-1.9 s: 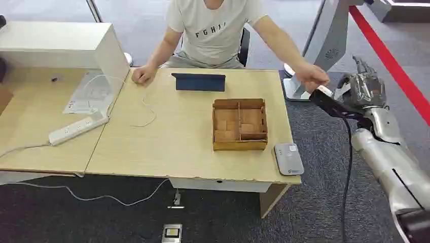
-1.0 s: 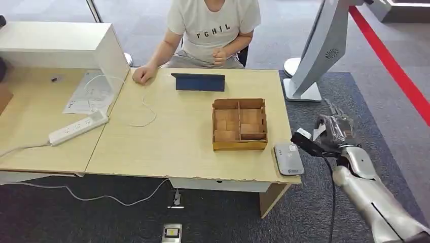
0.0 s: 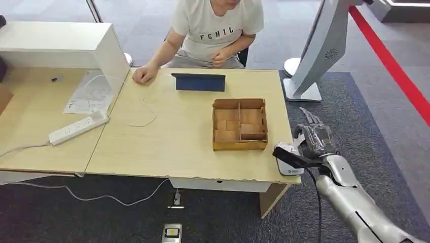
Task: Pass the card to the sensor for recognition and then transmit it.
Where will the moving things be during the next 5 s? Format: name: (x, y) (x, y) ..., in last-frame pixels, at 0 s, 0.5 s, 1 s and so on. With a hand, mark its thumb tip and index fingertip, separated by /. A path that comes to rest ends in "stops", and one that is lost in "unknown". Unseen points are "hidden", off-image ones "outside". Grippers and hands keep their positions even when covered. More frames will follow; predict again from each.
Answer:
white printed card: (299, 140) (301, 145) (297, 152) (295, 154) (298, 153) (298, 145) (291, 127) (284, 110) (274, 95) (264, 81) (253, 68)
robot hand: (296, 143)/(296, 134) (298, 148)/(299, 138) (295, 155)/(295, 145) (293, 157)/(293, 148) (296, 156)/(296, 146) (296, 148)/(295, 139) (289, 131)/(288, 121) (283, 113)/(281, 104) (281, 105)/(278, 92) (283, 103)/(279, 82) (285, 101)/(279, 73)
human hand on the right: (212, 56)/(213, 60) (211, 56)/(212, 60) (211, 56)/(211, 61) (210, 57)/(211, 61) (210, 57)/(211, 62) (217, 62)/(220, 68) (232, 75)/(240, 83) (248, 88)/(259, 97) (253, 87)/(264, 95) (250, 76)/(258, 82) (248, 65)/(252, 68)

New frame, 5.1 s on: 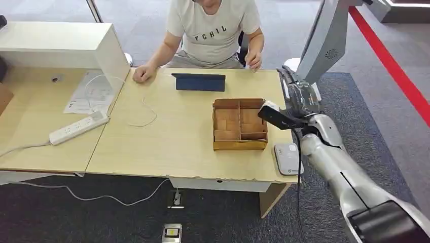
white printed card: (251, 65) (244, 76) (241, 77) stops
robot hand: (285, 101)/(279, 71) (316, 103)/(319, 77) (377, 133)/(383, 114) (354, 147)/(358, 116) (300, 146)/(303, 112) (263, 144)/(271, 109) (256, 141)/(259, 107) (255, 140)/(258, 107) (255, 139)/(258, 107) (254, 139)/(257, 108) (254, 141)/(255, 111)
human hand on the right: (247, 63)/(251, 66) (235, 70)/(238, 76) (234, 71)/(238, 78) (233, 69)/(238, 75) (234, 68)/(238, 73) (233, 68)/(236, 73) stops

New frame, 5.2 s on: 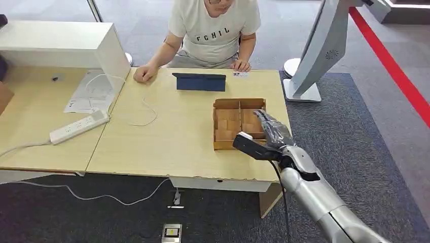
robot hand: (253, 141)/(254, 111) (253, 141)/(253, 113) (252, 143)/(250, 116) (254, 142)/(252, 114) (255, 141)/(255, 112) (257, 142)/(256, 115) (256, 146)/(255, 121) (257, 147)/(257, 124) (257, 147)/(258, 128) (257, 146)/(259, 133) (257, 148)/(259, 138)

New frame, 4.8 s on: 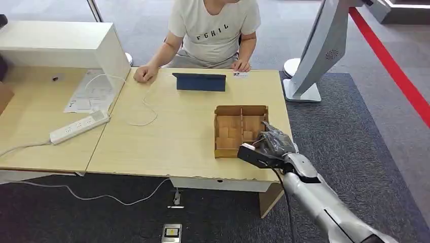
tan card: (257, 143) (257, 146) (257, 144) (259, 129) (260, 116) (265, 98) (274, 82) (278, 82) (255, 67) (241, 68) (239, 73)
robot hand: (257, 146)/(260, 136) (255, 150)/(258, 141) (256, 148)/(259, 140) (259, 135)/(259, 125) (261, 122)/(259, 110) (267, 103)/(267, 91) (276, 86)/(276, 73) (278, 90)/(280, 77) (288, 92)/(296, 66) outside outside
human hand on the right: (232, 66)/(236, 70) (232, 66)/(236, 70) (231, 66)/(236, 70) (232, 66)/(236, 70) (233, 63)/(236, 67) (242, 64)/(249, 71) (256, 71)/(269, 80) (271, 81)/(278, 79) (254, 66)/(258, 68) (241, 64)/(244, 69) (238, 69)/(241, 77)

